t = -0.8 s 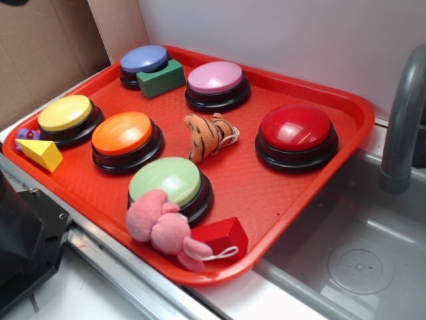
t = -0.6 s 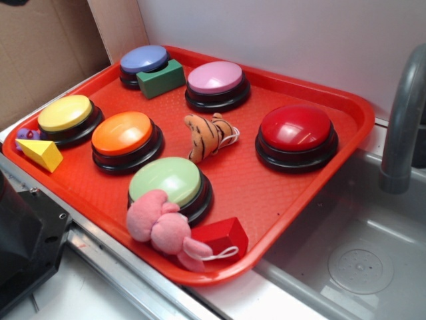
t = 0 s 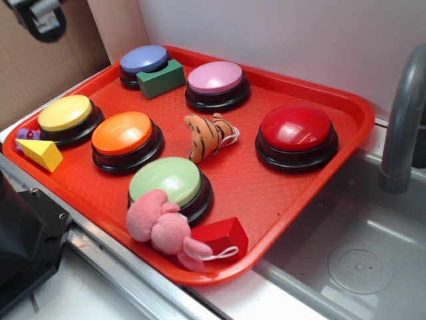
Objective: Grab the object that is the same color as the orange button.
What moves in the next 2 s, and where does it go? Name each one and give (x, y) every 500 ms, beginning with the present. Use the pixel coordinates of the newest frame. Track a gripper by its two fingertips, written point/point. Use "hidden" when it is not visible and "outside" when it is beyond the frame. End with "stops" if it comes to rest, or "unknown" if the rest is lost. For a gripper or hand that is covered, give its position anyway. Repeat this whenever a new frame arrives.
robot's right gripper: (34, 12)/(57, 32) (133, 55)/(154, 85) (183, 94)/(205, 126) (199, 121)/(220, 152) (201, 133)/(220, 159)

